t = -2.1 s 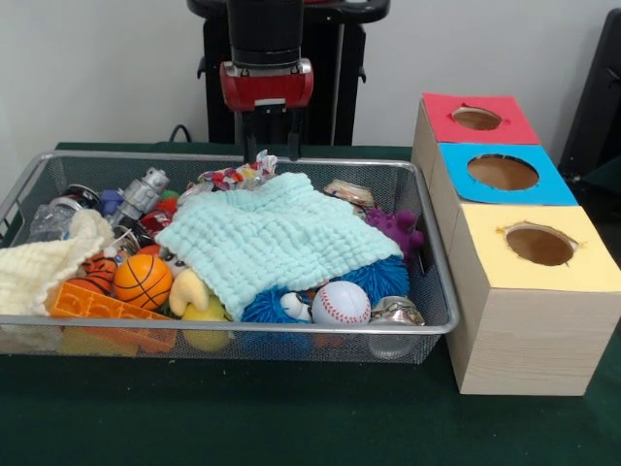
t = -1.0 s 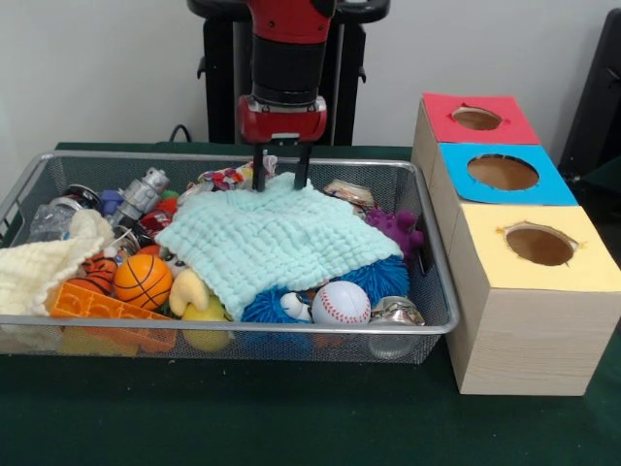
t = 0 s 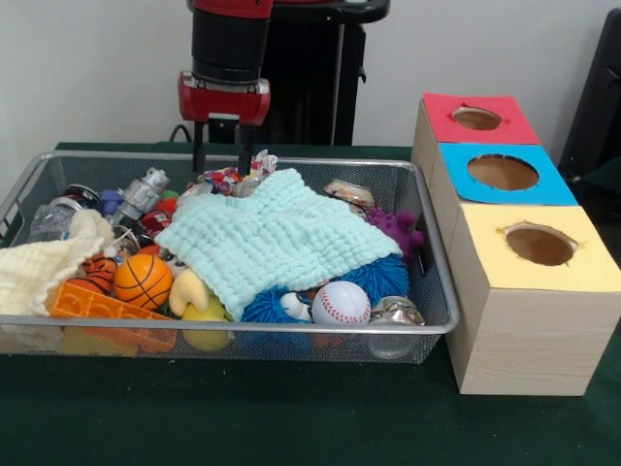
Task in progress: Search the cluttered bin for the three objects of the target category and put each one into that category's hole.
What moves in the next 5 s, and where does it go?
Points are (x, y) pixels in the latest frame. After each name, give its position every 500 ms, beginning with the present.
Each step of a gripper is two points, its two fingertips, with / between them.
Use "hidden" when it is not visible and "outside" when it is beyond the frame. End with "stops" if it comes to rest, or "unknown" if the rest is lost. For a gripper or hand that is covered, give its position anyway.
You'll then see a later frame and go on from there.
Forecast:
crumpled polka-dot paper: (236, 177) (237, 177) (236, 178) (236, 181) (235, 186) (234, 185) (235, 184) (235, 178) (240, 163) (249, 147) (278, 124)
gripper: (234, 174)/(202, 172) (243, 173)/(211, 172) (251, 163)/(220, 163) (258, 168)/(229, 168) (262, 184)/(234, 185) (256, 186)/(239, 187) (249, 186)/(249, 186) (255, 178)/(255, 178) (258, 155)/(258, 155) (272, 135)/(272, 135) (296, 102)/(296, 102)

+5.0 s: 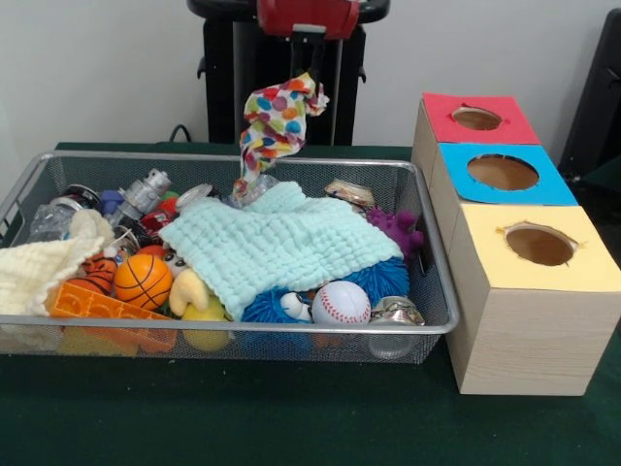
crumpled polka-dot paper: (278, 124) (327, 91) (386, 62) (422, 42) (428, 33) (442, 34) (481, 29) (483, 34) (491, 58) (501, 59) (509, 47)
gripper: (296, 102)/(296, 102) (349, 65)/(349, 65) (410, 30)/(410, 30) (444, 12)/(444, 12) (450, 5)/(450, 5) (465, 5)/(465, 5) outside (506, 3)/(506, 3) (514, 31)/(514, 31) (525, 30)/(525, 30) (534, 12)/(534, 12)

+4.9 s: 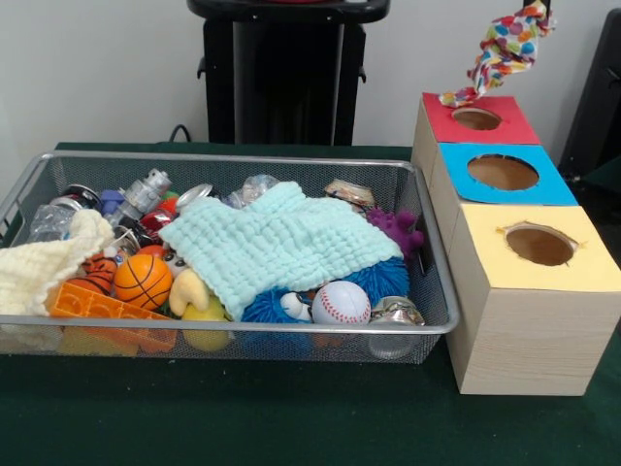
crumpled polka-dot paper: (506, 50) (513, 41) (513, 49) (511, 65) (511, 70) (501, 73) (487, 79) (501, 86) (510, 82) (521, 77) (529, 74)
gripper: (530, 18)/(530, 18) (536, 10)/(536, 10) (536, 16)/(536, 16) (531, 40)/(531, 40) (540, 48)/(540, 48) (522, 52)/(522, 52) (498, 60)/(498, 60) (516, 66)/(516, 66) (528, 58)/(528, 58) (539, 50)/(539, 50) (559, 45)/(559, 45)

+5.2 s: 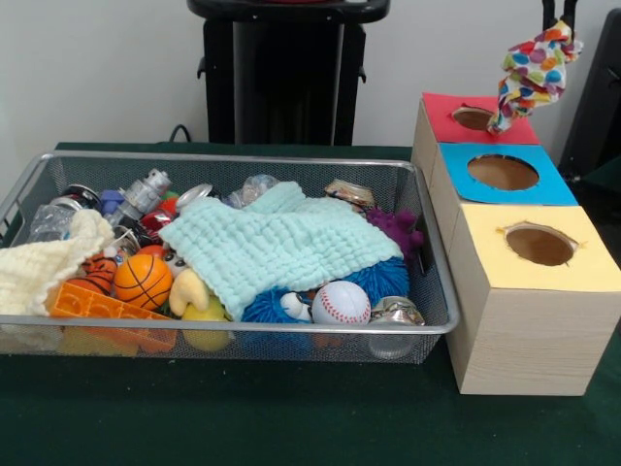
crumpled polka-dot paper: (534, 73) (495, 85) (473, 89) (497, 71) (494, 60) (477, 52) (468, 51) (472, 59) (482, 62) (493, 65) (499, 77)
gripper: (554, 46)/(554, 46) (510, 61)/(510, 61) (483, 65)/(483, 65) (507, 42)/(507, 42) (511, 30)/(511, 30) (488, 17)/(488, 17) (480, 12)/(480, 12) (486, 29)/(486, 29) (496, 35)/(496, 35) (507, 38)/(507, 38) (517, 48)/(517, 48)

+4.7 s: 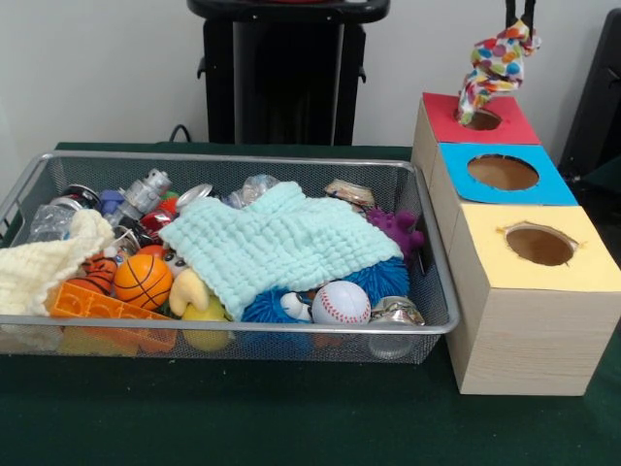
crumpled polka-dot paper: (497, 67) (501, 84) (492, 95) (482, 98) (471, 100) (471, 105) (477, 114) (473, 120) (469, 126) (469, 133) (470, 138)
gripper: (514, 41)/(514, 41) (515, 58)/(515, 58) (504, 76)/(504, 76) (494, 81)/(494, 81) (476, 84)/(476, 84) (477, 92)/(477, 92) (485, 112)/(485, 112) (474, 125)/(474, 125) (465, 136)/(465, 136) (464, 148)/(464, 148) (461, 159)/(461, 159)

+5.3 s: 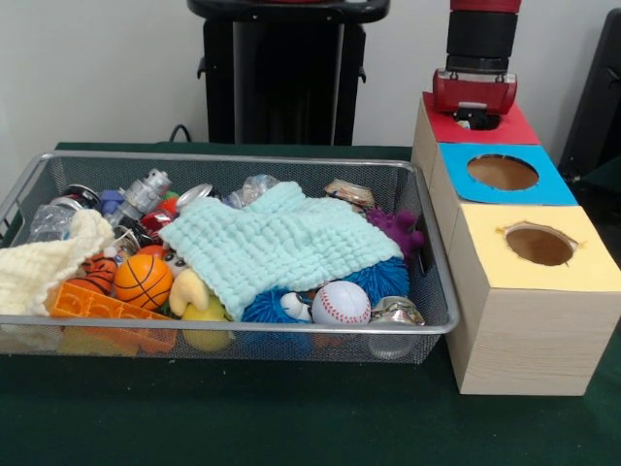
crumpled polka-dot paper: (471, 141) (472, 142) (475, 141) (478, 140) (482, 138) (479, 132) (479, 130) (475, 132) (473, 135) (473, 138) (474, 141)
gripper: (463, 159)/(463, 159) (465, 158)/(465, 158) (481, 156)/(465, 154) (484, 157)/(464, 154) (489, 154)/(469, 151) (482, 136)/(481, 136) (482, 133)/(482, 133) (477, 132)/(477, 132) (480, 136)/(455, 132) (481, 133)/(456, 129) (466, 118)/(466, 118)

